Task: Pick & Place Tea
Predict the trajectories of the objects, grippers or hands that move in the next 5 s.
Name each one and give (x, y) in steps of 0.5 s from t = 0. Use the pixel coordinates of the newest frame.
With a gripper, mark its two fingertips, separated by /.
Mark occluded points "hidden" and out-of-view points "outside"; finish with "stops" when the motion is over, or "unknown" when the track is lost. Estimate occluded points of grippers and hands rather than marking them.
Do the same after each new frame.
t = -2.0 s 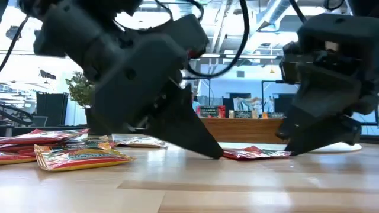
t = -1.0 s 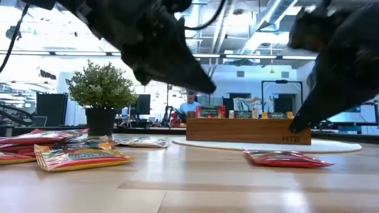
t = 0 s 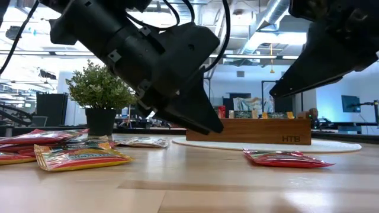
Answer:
red strawberry tea packet: (286, 159) (286, 159) (286, 159) (286, 159) (290, 159) (294, 163) (278, 160) (272, 141) (265, 121) (266, 105) (266, 99)
tan vanilla tea packet: (146, 143) (151, 143) (155, 143) (159, 143) (163, 144) (175, 144) (179, 146) stops
robot's left gripper: (209, 133)/(220, 131) (215, 139)/(229, 137) (226, 152)/(240, 148) (237, 150)/(248, 149) (240, 149)/(249, 145) (267, 169)/(272, 170) (263, 122)/(263, 122) (255, 72)/(255, 72) (251, 71)/(251, 71) (246, 68)/(263, 59) (262, 69)/(276, 63)
robot's right gripper: (274, 96)/(274, 97) (278, 97)/(278, 98) (335, 104)/(324, 106) (338, 103)/(325, 105) (338, 102)/(325, 105) (341, 103)/(328, 105) (328, 113)/(321, 118) (308, 118)/(301, 127) (290, 101)/(290, 101) (290, 86)/(290, 86) (292, 78)/(292, 78)

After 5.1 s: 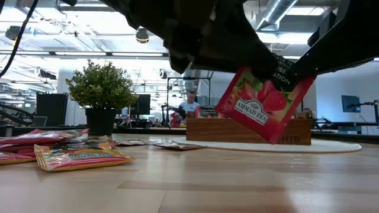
red strawberry tea packet: (266, 98) (249, 97) (232, 97) (216, 97) (214, 106) (213, 115) (211, 121) stops
tan vanilla tea packet: (179, 146) (179, 146) (179, 146) (179, 146) (179, 146) (179, 146) (179, 146) (179, 146) (179, 146) (197, 149) (204, 150)
robot's left gripper: (265, 71)/(275, 67) (242, 61)/(242, 61) (236, 74)/(236, 74) (219, 85)/(219, 85) (215, 89)/(215, 89) (214, 90)/(218, 89) (203, 49)/(207, 51) (160, 75)/(161, 75) (174, 130)/(176, 131) (240, 88)/(242, 87) (201, 117)/(202, 119)
robot's right gripper: (292, 77)/(292, 77) (328, 87)/(322, 90) (332, 82)/(322, 86) (333, 81)/(323, 86) (328, 78)/(318, 83) (328, 78)/(318, 83) (327, 78)/(317, 83) (304, 74)/(298, 79) (297, 72)/(291, 77) (300, 72)/(294, 78) (298, 113)/(292, 115)

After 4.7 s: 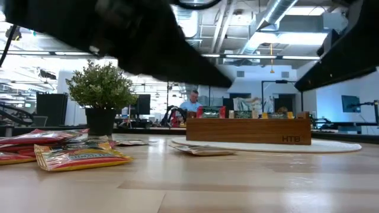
tan vanilla tea packet: (204, 150) (204, 150) (224, 154) (226, 155) (221, 155) (222, 155) (245, 157) (256, 117) (256, 108) (255, 99) (253, 94)
robot's left gripper: (229, 88)/(229, 88) (203, 129)/(203, 130) (241, 140)/(241, 140) (226, 124)/(226, 124) (199, 150)/(199, 150) (198, 129)/(198, 129) (198, 106)/(198, 106) (202, 99)/(206, 101) (219, 95)/(234, 97) (250, 95)/(262, 96) (248, 92)/(248, 92)
robot's right gripper: (304, 87)/(298, 91) (285, 138)/(281, 139) (298, 129)/(291, 129) (245, 130)/(246, 133) (219, 153)/(221, 151) (223, 161)/(223, 159) (234, 145)/(234, 145) (254, 87)/(254, 87) (263, 77)/(263, 77) (263, 75)/(263, 75) (272, 52)/(266, 59)

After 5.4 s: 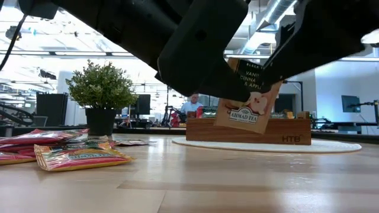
tan vanilla tea packet: (249, 96) (264, 90) (246, 90) (243, 111) (245, 124) stops
yellow and red tea packet: (82, 157) (82, 157) (82, 157) (82, 157) (82, 157) (82, 157) (82, 157) (82, 157) (142, 162) (181, 166) (192, 167)
robot's left gripper: (246, 96)/(246, 96) (216, 75)/(221, 76) (164, 49)/(169, 49) (158, 41)/(163, 40) (158, 40)/(163, 39) (133, 61)/(137, 61) (51, 93)/(48, 100) (51, 113)/(42, 114) (114, 150)/(111, 154) (275, 17)/(279, 12) (167, 189)/(161, 199)
robot's right gripper: (260, 86)/(255, 87) (268, 80)/(268, 80) (250, 84)/(250, 84) (247, 106)/(247, 106) (247, 95)/(249, 93) (263, 77)/(263, 78) (365, 166)/(349, 160) (376, 88)/(363, 89) (372, 82)/(360, 83) (307, 78)/(303, 81) (232, 84)/(236, 107)

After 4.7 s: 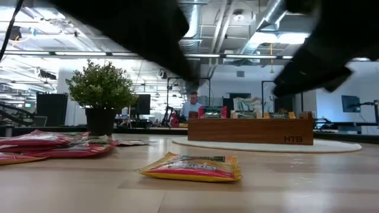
yellow and red tea packet: (192, 167) (193, 167) (198, 165) (209, 162) (257, 95) (281, 87) (283, 107) (282, 123) (281, 126) (283, 122) (284, 117)
robot's left gripper: (196, 88)/(191, 85) (178, 185)/(174, 193) (186, 193)/(185, 201) (193, 179)/(192, 186) (154, 95)/(153, 98) stops
robot's right gripper: (273, 86)/(271, 95) (227, 115)/(233, 137) (216, 146)/(220, 170) (225, 168)/(225, 168) (263, 79)/(263, 79) (291, 70)/(291, 70) (288, 97)/(288, 97) (290, 110)/(289, 109) (286, 114)/(285, 115) (291, 111)/(285, 116) (284, 113)/(281, 114)

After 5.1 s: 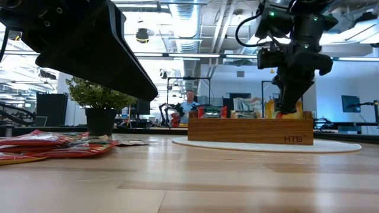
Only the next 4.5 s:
red tea packet: (38, 139) (38, 139) (38, 139) (38, 139) (38, 139) (38, 139) (38, 139) (39, 139) (45, 134) (50, 137)
yellow and red tea packet: (9, 158) (9, 158) (9, 158) (9, 158) (9, 158) (9, 158) (9, 158) (7, 158) (7, 155) (2, 154)
robot's left gripper: (153, 92)/(153, 95) (153, 92)/(153, 95) (153, 92)/(153, 95) (150, 95)/(149, 97) (93, 54)/(93, 55) outside outside outside outside outside
robot's right gripper: (284, 113)/(283, 114) (281, 106)/(280, 106) (278, 103)/(276, 101) (274, 88)/(273, 82) (310, 18)/(298, 26) (298, 75)/(285, 76) (319, 49)/(304, 52) (359, 7)/(340, 17) (352, 16)/(335, 25) (353, 16)/(336, 25)

